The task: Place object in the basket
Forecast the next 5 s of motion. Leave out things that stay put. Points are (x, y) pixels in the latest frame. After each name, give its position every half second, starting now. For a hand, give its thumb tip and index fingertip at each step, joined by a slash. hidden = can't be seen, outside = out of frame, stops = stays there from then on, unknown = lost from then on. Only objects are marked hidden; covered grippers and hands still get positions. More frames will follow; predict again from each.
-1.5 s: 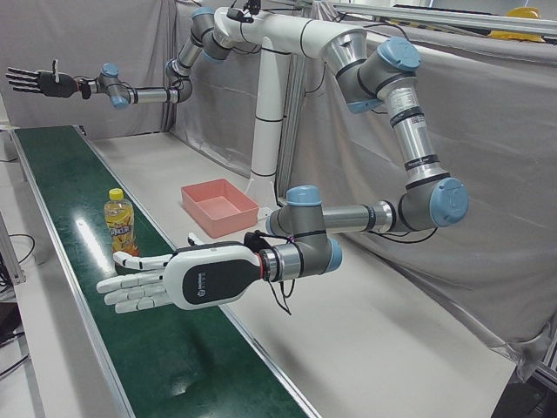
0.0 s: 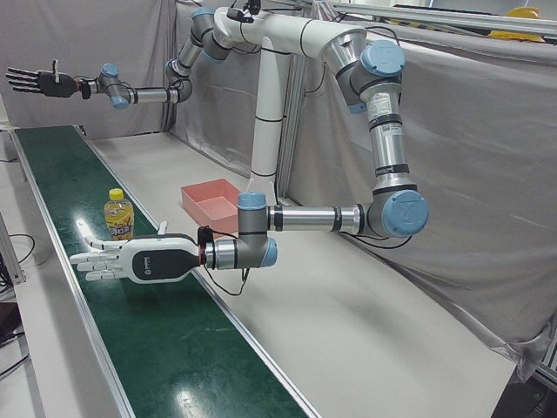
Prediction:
yellow-capped orange drink bottle: (122, 233) (122, 230) (122, 228) (129, 220) (151, 199) (181, 172) (199, 172) (216, 178) (221, 181) stops
right robot hand: (164, 223)/(86, 239) (153, 215)/(89, 228) (142, 207)/(91, 217) (143, 199)/(105, 204) (164, 183)/(135, 183) (192, 159)/(169, 158) (209, 160)/(187, 161) (224, 165)/(202, 169) (230, 167)/(202, 173) (230, 168)/(193, 173) (230, 168)/(190, 173)

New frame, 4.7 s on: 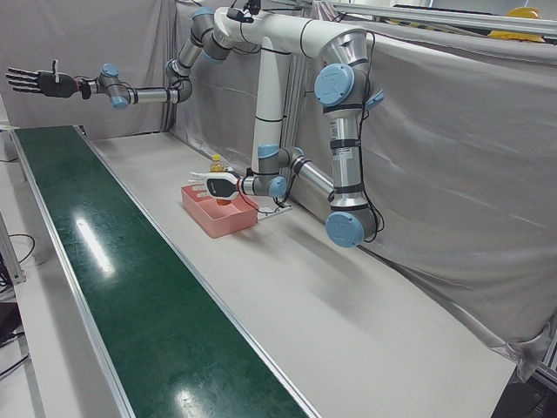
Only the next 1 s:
yellow-capped orange drink bottle: (219, 181) (219, 181) (228, 189)

